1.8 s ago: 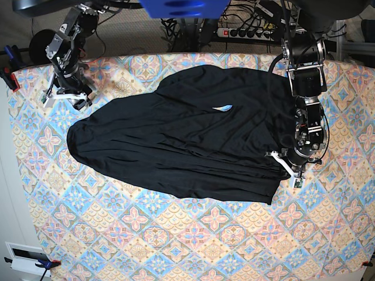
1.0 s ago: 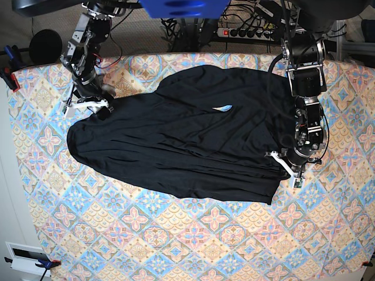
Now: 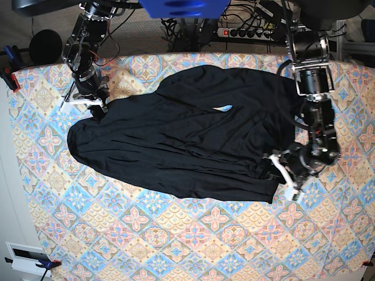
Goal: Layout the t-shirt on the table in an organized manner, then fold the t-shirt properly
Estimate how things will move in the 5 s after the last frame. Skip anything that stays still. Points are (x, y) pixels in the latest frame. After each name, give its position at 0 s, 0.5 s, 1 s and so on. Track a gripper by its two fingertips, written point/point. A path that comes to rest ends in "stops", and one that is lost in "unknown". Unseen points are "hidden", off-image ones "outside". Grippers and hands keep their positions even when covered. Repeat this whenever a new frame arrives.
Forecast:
black t-shirt: (197, 133) (197, 133) (197, 133) (197, 133) (197, 134) (197, 134) (197, 134) (196, 135) (194, 135) (188, 144) (183, 174)
robot's left gripper: (281, 182)/(268, 178) (304, 116)/(294, 114) (316, 72)/(309, 72) (300, 80)/(292, 81) (296, 94)/(291, 97) (285, 104)/(279, 108) (274, 110)/(268, 113) (267, 115)/(262, 117) (269, 115)/(268, 115) (272, 148)/(271, 148) (276, 200)/(274, 199)
robot's right gripper: (100, 110)/(100, 109) (100, 110)/(100, 110) (100, 110)/(100, 110) (100, 110)/(100, 110) (100, 110)/(100, 110) (100, 110)/(100, 110) (100, 110)/(100, 110) (100, 110)/(100, 110) (103, 109)/(103, 109) (79, 123)/(78, 123) (57, 192)/(57, 192)

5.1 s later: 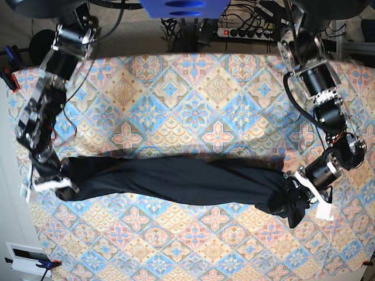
black t-shirt: (182, 181) (189, 220) (185, 232) (182, 239) (207, 230) (237, 219) (248, 213) (244, 211) (243, 208) stops
robot's left gripper: (275, 211)/(274, 211) (282, 276)/(281, 276) outside outside outside outside (309, 274)/(308, 274) (302, 255)/(301, 256) (302, 242)/(300, 243) (302, 230)/(300, 230) (297, 215)/(296, 216)
robot's right gripper: (60, 201)/(60, 201) (63, 276)/(63, 275) outside outside outside (85, 278)/(84, 278) (159, 189)/(151, 192) (172, 228)/(162, 233) (218, 220)/(210, 227) (203, 209)/(196, 216) (198, 207)/(194, 211)

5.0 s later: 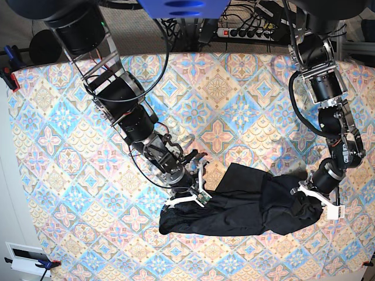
black t-shirt: (243, 205) (243, 205) (243, 205) (243, 205) (244, 205) (244, 205) (244, 204) (230, 202) (218, 199) (215, 198) (214, 197)
robot's left gripper: (297, 215)/(296, 216) (297, 214)/(296, 215) (298, 215)/(296, 215) (297, 213)/(296, 214) (302, 208)/(301, 208) stops
robot's right gripper: (198, 207)/(194, 211) (200, 203)/(190, 211) (197, 206)/(191, 212) (196, 208)/(187, 215) (191, 202)/(182, 210) (188, 207)/(186, 207) (183, 213)/(183, 213) (138, 202)/(138, 202) (116, 185)/(116, 185) (116, 178)/(115, 178) (107, 203)/(100, 206)

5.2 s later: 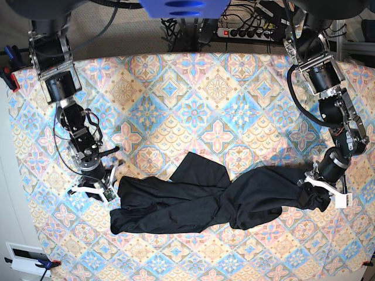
robot's left gripper: (304, 206)/(303, 206) (304, 201)/(302, 202) (303, 198)/(302, 199) (303, 198)/(302, 198) (303, 198)/(301, 199) (302, 191)/(301, 192) stops
robot's right gripper: (98, 207)/(91, 209) (139, 206)/(139, 206) (146, 185)/(146, 185) (135, 177)/(135, 177) (109, 194)/(103, 196) (166, 205)/(161, 210) (180, 214)/(175, 220) (156, 223)/(152, 230) (159, 224)/(156, 231) (158, 210)/(156, 218) (159, 211)/(157, 218)

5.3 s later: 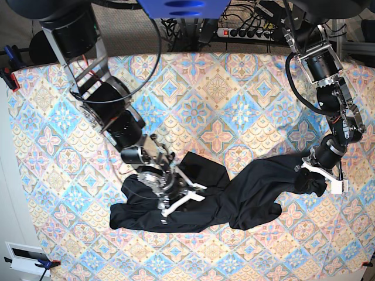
black t-shirt: (213, 194) (213, 194) (213, 194) (213, 194) (213, 194) (214, 194) (217, 194) (215, 190) (210, 178) (209, 172) (209, 170)
robot's left gripper: (302, 191)/(301, 191) (302, 190)/(301, 190) (302, 189)/(301, 189) (302, 189)/(301, 189) (302, 189)/(301, 189) (302, 189)/(301, 189) (303, 190)/(301, 190) (308, 193)/(307, 193) (312, 190)/(311, 190) (304, 162)/(303, 163) (303, 159)/(302, 159)
robot's right gripper: (176, 213)/(173, 220) (177, 214)/(174, 221) (174, 214)/(171, 221) (164, 214)/(161, 221) (166, 218)/(166, 218) (160, 219)/(160, 219) (139, 228)/(139, 228) (112, 192)/(112, 192) (86, 152)/(86, 152) (85, 121)/(85, 121) (101, 146)/(93, 144)

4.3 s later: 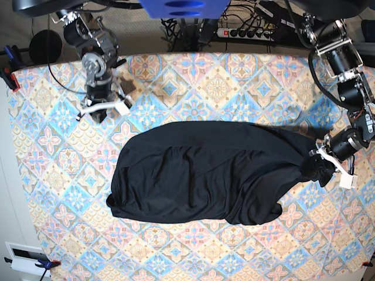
robot's left gripper: (307, 176)/(306, 176) (303, 159)/(302, 159) (303, 159)/(302, 159) (305, 158)/(304, 159) (305, 158)/(304, 158) (305, 158)/(304, 158) (305, 158)/(304, 158) (305, 159)/(304, 159) (305, 159)/(304, 159) (305, 159)/(304, 159) (303, 149)/(302, 149)
robot's right gripper: (83, 129)/(83, 129) (93, 117)/(87, 119) (98, 143)/(94, 138) (110, 137)/(110, 132) (114, 138)/(114, 133) (119, 136)/(117, 132) (118, 137)/(114, 132) (120, 148)/(117, 143) (131, 152)/(129, 146) (133, 154)/(131, 147) (129, 143)/(128, 143)

